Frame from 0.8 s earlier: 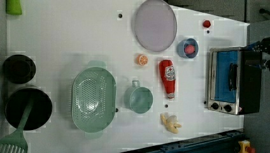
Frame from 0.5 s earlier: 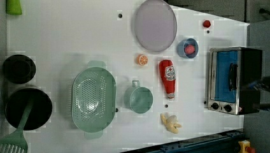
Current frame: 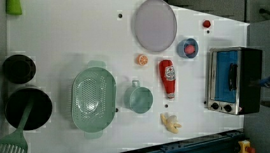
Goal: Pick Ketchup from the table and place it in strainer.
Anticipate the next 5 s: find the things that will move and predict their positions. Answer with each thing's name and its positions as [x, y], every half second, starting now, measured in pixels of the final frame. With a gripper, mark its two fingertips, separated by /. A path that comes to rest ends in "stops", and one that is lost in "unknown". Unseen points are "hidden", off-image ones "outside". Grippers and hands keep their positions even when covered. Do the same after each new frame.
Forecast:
red plush ketchup bottle: [168, 78] [168, 78] [168, 78] [168, 78] [168, 78] [170, 78] [182, 77] [215, 69] [202, 73] [159, 86] [125, 92]
black two-finger gripper: [249, 85]/[265, 97] [204, 76]/[218, 85] [190, 75]/[203, 78] [174, 78]/[188, 78] [160, 83]/[174, 82] [160, 84]/[171, 83] [173, 82]/[184, 82] [201, 75]/[213, 75] [186, 79]/[200, 80] [144, 93]/[158, 94] [111, 98]/[124, 99]

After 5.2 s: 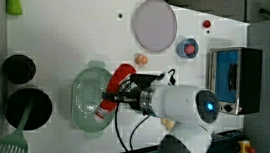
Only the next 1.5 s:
red plush ketchup bottle: [116, 90] [102, 92] [94, 94] [94, 94]
black two-finger gripper: [103, 96]/[116, 97] [95, 95]/[110, 95] [117, 90]/[135, 92] [157, 71]/[173, 77]

